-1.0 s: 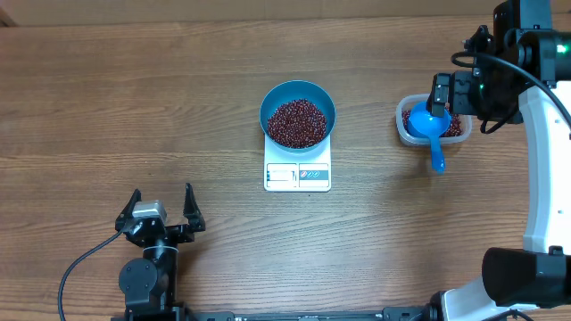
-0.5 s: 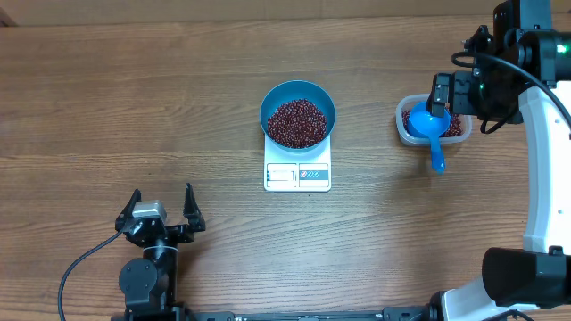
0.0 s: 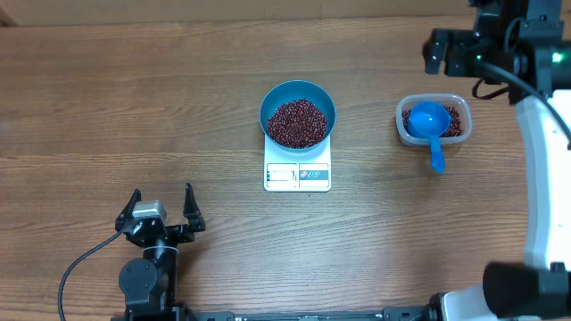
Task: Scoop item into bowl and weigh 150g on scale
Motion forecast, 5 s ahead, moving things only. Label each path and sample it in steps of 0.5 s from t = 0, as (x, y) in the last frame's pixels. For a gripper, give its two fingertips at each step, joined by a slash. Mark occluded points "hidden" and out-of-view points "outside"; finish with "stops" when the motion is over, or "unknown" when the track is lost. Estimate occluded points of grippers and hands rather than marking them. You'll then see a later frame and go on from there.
robot's right gripper: (425, 49)/(477, 49) (404, 48)/(460, 35) (393, 134)/(442, 121) (388, 177)/(434, 164) (385, 193)/(430, 176) (398, 184)/(447, 174) (410, 180)/(460, 175) (411, 179)/(461, 176) (411, 179)/(461, 176) (412, 178)/(462, 175) (412, 175)/(463, 170)

